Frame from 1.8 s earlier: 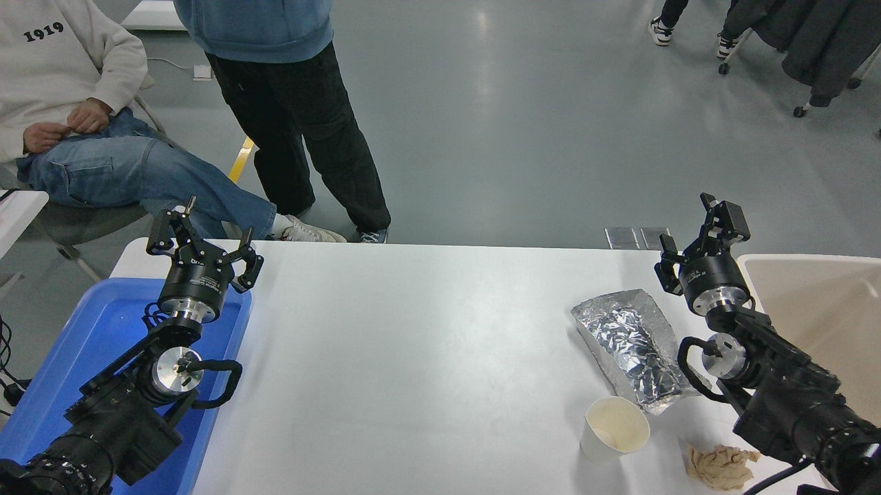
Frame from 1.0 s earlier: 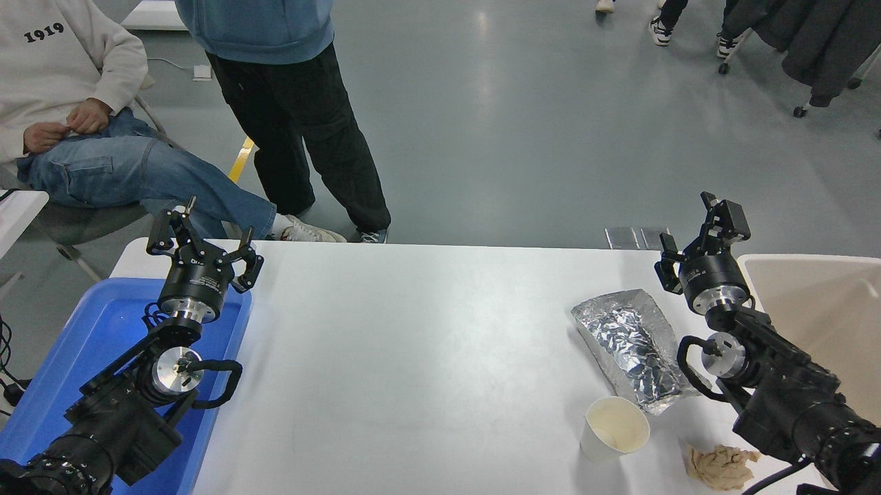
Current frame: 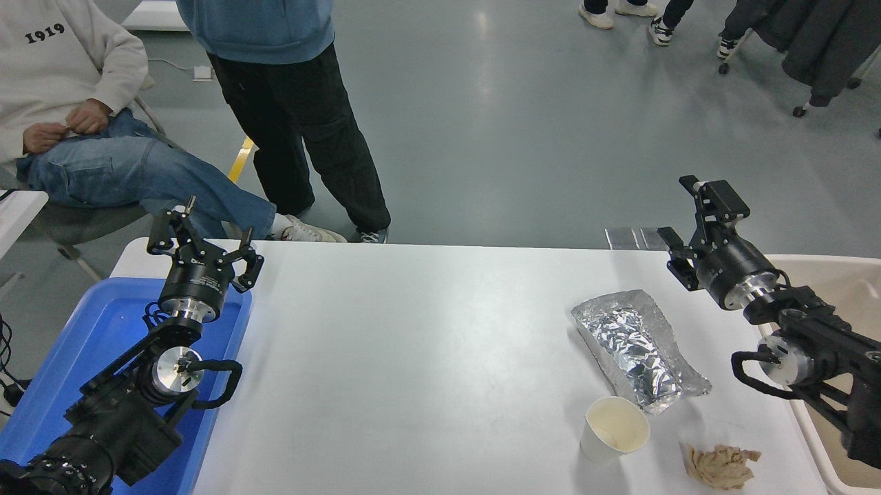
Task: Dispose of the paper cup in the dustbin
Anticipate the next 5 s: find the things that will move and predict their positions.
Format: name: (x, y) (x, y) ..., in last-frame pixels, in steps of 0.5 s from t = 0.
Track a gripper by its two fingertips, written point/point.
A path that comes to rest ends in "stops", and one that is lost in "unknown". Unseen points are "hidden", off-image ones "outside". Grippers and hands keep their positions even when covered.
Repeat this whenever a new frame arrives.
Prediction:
white paper cup: (614, 429) (614, 429) (614, 429) (614, 429) (614, 429) (614, 429) (613, 428) (614, 415) (627, 376) (653, 309) (667, 270)
robot's right gripper: (682, 176)/(663, 223) (624, 259)/(641, 292) (609, 318)/(644, 324) (603, 390)/(641, 378) (607, 415)/(644, 396) (599, 419)/(634, 398) (615, 412)/(615, 412) (621, 408)/(621, 408) (634, 367)/(634, 367) (668, 311)/(668, 311) (677, 257)/(677, 257)

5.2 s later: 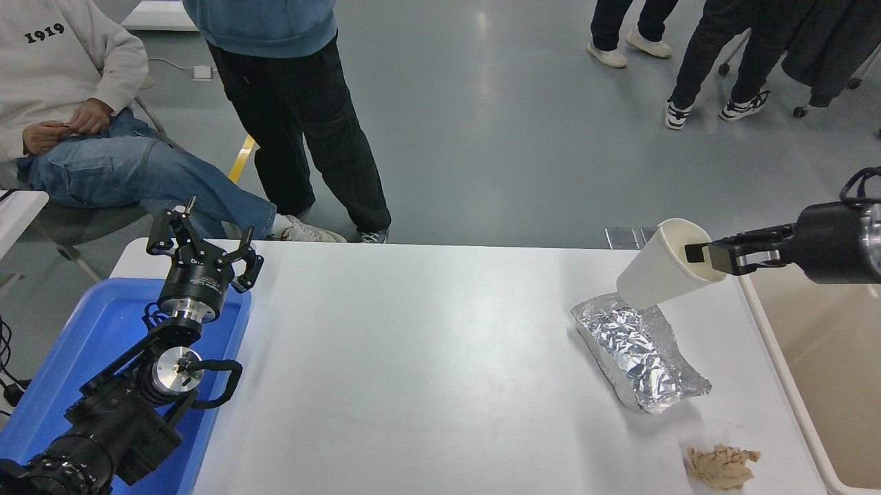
white paper cup: (669, 263) (711, 244) (768, 225) (842, 244) (872, 292) (874, 327) (869, 347) (869, 352) hidden hidden hidden
robot's right gripper: (680, 255)/(680, 255) (725, 237)/(725, 237) (789, 221)/(789, 221) (871, 254)/(871, 254) outside outside outside outside outside outside outside

